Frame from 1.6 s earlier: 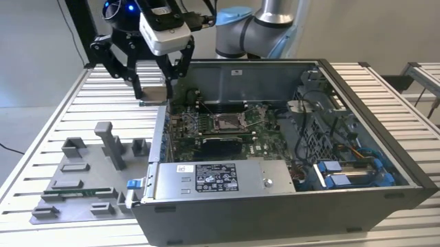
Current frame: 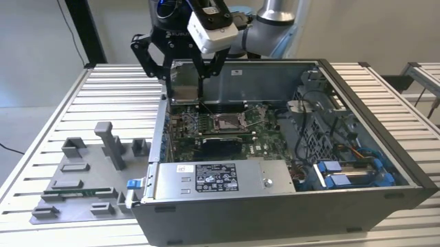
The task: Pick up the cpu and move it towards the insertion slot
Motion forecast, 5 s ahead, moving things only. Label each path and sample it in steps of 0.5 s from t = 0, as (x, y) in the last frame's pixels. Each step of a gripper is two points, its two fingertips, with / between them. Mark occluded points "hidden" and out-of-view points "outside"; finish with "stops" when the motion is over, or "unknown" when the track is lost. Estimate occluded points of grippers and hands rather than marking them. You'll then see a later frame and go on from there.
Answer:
square silver CPU: (185, 94) (197, 93) (208, 93) (219, 93) (227, 92) (231, 92) (234, 92) (235, 90) (235, 83) (235, 79) (237, 74)
gripper: (188, 97)/(188, 97) (198, 97)/(198, 97) (210, 97)/(210, 97) (221, 97)/(221, 97) (229, 97)/(229, 97) (236, 97)/(236, 97) (237, 97)/(237, 97) (237, 96)/(237, 96) (236, 91)/(236, 91) (237, 84)/(237, 84) (239, 80)/(239, 80)

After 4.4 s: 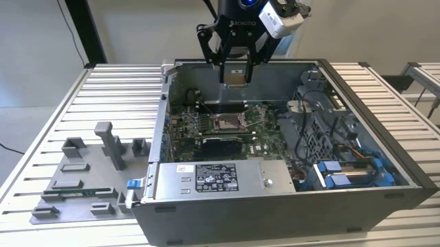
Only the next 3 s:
square silver CPU: (235, 80) (237, 75) (237, 70) (238, 65) stops
gripper: (237, 85)/(237, 85) (238, 81)/(238, 81) (239, 75)/(239, 75) (239, 70)/(239, 70) (239, 66)/(239, 66) stops

